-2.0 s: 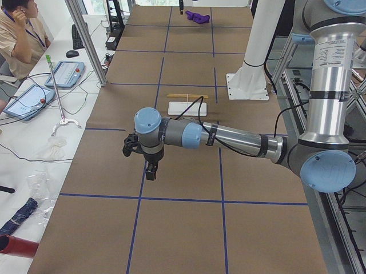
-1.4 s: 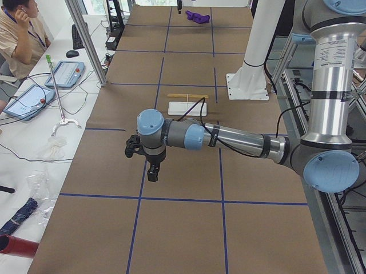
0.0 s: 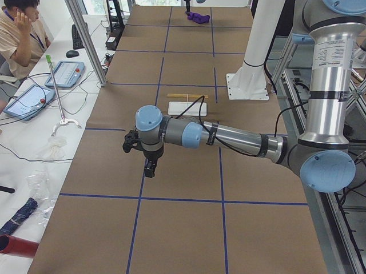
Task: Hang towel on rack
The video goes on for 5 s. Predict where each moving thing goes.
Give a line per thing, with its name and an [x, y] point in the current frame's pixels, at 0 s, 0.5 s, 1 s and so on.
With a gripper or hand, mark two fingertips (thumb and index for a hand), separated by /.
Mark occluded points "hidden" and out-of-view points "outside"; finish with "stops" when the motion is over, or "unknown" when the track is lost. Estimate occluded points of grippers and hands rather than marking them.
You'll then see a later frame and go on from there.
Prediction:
purple towel: [198, 18] [198, 18] [198, 18] [196, 18] [186, 20] [179, 29] [176, 45] [178, 53] [181, 58] [182, 62] [182, 63]
human hand on the left: [25, 17]/[19, 12] [31, 20]/[28, 16] [37, 23]/[37, 20] [42, 25]/[45, 23] [40, 22]/[42, 18] [40, 20]/[42, 16] [42, 19]/[46, 16] [42, 20]/[47, 17] [43, 22]/[47, 19] [40, 23]/[42, 20] [33, 22]/[32, 19]
robot's left gripper: [152, 175]/[159, 157] [152, 174]/[159, 156] [152, 173]/[158, 155] [151, 173]/[158, 155] [150, 164]/[158, 147] [147, 141]/[155, 124] [157, 100]/[161, 84] [166, 75]/[165, 59] [174, 65]/[169, 51] stops
robot's right gripper: [188, 15]/[188, 11] [193, 17]/[193, 13] [194, 17]/[194, 14] [189, 14]/[189, 13] [185, 5]/[185, 5] [176, 9]/[176, 9] [176, 23]/[176, 23] [180, 32]/[180, 32] [183, 39]/[183, 39] [185, 42]/[185, 42] [186, 43]/[186, 43]

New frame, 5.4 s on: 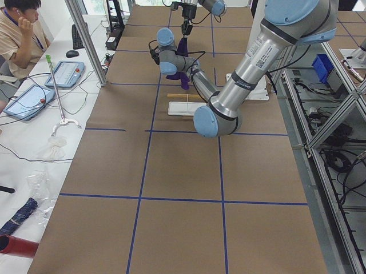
purple towel: [182, 63] [181, 64] [180, 66] [180, 71] [180, 74] hidden hidden hidden hidden [183, 103] [183, 103]
human hand on the left: [26, 21]/[22, 18] [24, 19]/[20, 15] [22, 17]/[18, 13] [22, 17]/[18, 13] [24, 22]/[21, 19] [34, 37]/[34, 38] [40, 48]/[42, 51] outside outside outside outside
robot's left gripper: [175, 64]/[168, 52] [176, 64]/[170, 53] [177, 62]/[174, 56] [176, 59]/[176, 59] [178, 64]/[178, 64] [182, 76]/[182, 76] [179, 92]/[179, 91] [178, 103]/[177, 100] [178, 116]/[174, 103] [170, 130]/[171, 114] [150, 162]/[159, 146]
robot's right gripper: [185, 44]/[185, 44] [182, 44]/[182, 44] [182, 44]/[181, 44] [181, 44]/[181, 44] [181, 41]/[179, 39] [177, 34]/[177, 32] [174, 30]/[174, 28] [172, 28]/[173, 26] [168, 25]/[170, 22] [170, 19]/[171, 15] [172, 12]/[172, 7]

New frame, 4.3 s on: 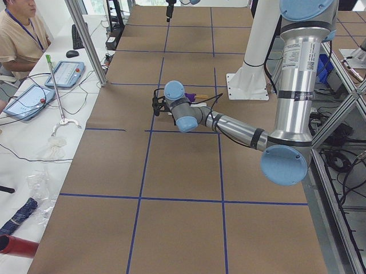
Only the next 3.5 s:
human hand on the left: outside outside [43, 49]/[48, 47] [32, 45]/[36, 45] [20, 41]/[25, 43] [14, 37]/[18, 41] [10, 34]/[14, 38] [7, 33]/[11, 37]
human hand on the right: outside outside [46, 45]/[50, 44] [35, 41]/[36, 42] [23, 37]/[22, 40] [18, 34]/[16, 38] [14, 32]/[13, 37] [13, 31]/[11, 36]
robot's left gripper: [175, 122]/[173, 106] [159, 146]/[164, 130] [147, 175]/[156, 158] [150, 183]/[158, 164] [160, 189]/[165, 169] [163, 197]/[167, 176] [161, 195]/[166, 175] [155, 193]/[161, 173]
robot's right gripper: [168, 22]/[170, 18] [171, 16]/[171, 10] [174, 8]/[174, 3] stops

